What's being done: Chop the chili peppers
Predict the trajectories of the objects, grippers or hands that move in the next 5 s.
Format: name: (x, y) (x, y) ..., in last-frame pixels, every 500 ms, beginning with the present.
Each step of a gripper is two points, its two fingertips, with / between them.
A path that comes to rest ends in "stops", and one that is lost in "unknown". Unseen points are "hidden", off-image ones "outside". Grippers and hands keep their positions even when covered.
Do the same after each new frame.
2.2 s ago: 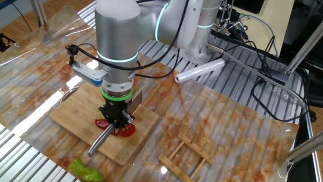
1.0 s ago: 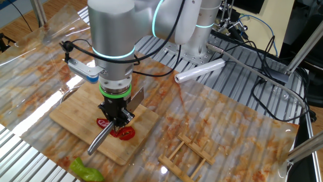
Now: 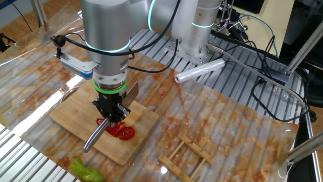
steel cleaver: (114, 113) (113, 113) (113, 113) (114, 119) (115, 119) (114, 118) (114, 120) (113, 121) (112, 120) (111, 121) (112, 124)
gripper: (112, 126)/(112, 126) (111, 126)/(110, 126) (112, 127)/(112, 127) (113, 132)/(113, 132) (114, 131)/(113, 131) (113, 129)/(113, 129) (111, 130)/(111, 130) (112, 134)/(111, 134) stops

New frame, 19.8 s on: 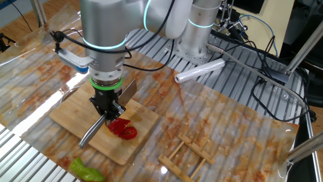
steel cleaver: (111, 110) (111, 115) (111, 118) (112, 117) (113, 114) (114, 112) (116, 112) stops
gripper: (108, 123)/(108, 123) (108, 127)/(108, 127) (108, 131)/(108, 131) (110, 128)/(110, 128) (109, 128)/(109, 128) (111, 125)/(111, 125) (115, 124)/(114, 123) stops

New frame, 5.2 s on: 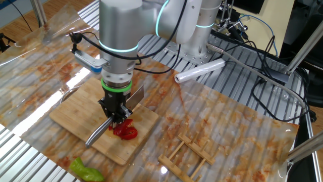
steel cleaver: (118, 113) (116, 113) (116, 110) (113, 109) (110, 109) (110, 110) (110, 111) (111, 110) (112, 110) stops
gripper: (114, 127)/(114, 126) (114, 126)/(113, 126) (113, 123)/(112, 123) (110, 122)/(110, 121) (107, 121)/(107, 121) (107, 121)/(107, 120) (107, 126)/(107, 125) (107, 124)/(107, 124) (110, 122)/(110, 122) (111, 124)/(110, 123) (109, 125)/(109, 125)

